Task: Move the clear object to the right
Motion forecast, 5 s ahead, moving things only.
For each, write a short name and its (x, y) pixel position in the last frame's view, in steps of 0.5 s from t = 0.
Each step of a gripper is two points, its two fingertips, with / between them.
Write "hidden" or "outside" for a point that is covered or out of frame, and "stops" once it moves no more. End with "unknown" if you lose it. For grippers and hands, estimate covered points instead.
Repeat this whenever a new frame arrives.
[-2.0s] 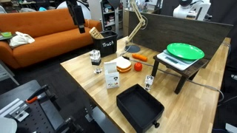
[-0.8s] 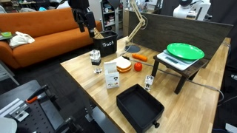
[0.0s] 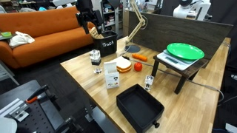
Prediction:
gripper: (100, 34)/(88, 34) (101, 35)/(90, 35) (99, 38)/(88, 37) (98, 44)/(87, 43) (100, 49)/(88, 47) (100, 49)/(88, 47) (100, 54)/(89, 51) (102, 55)/(91, 52) (100, 60)/(90, 57) (99, 59)/(93, 57) (99, 59)/(93, 57)

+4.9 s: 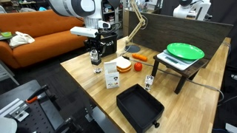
clear hourglass-shaped object with black band: (96, 61) (95, 59) (94, 57) (90, 54) (87, 52) (87, 52) (87, 52) (87, 53) (86, 49) stops
gripper: (99, 59)/(93, 57) (99, 58)/(93, 56) (96, 54)/(91, 52) (91, 51)/(87, 49) (88, 50)/(85, 48) (88, 50)/(86, 47) (88, 50)/(86, 48) (87, 51)/(86, 49) (86, 47)/(86, 45) stops

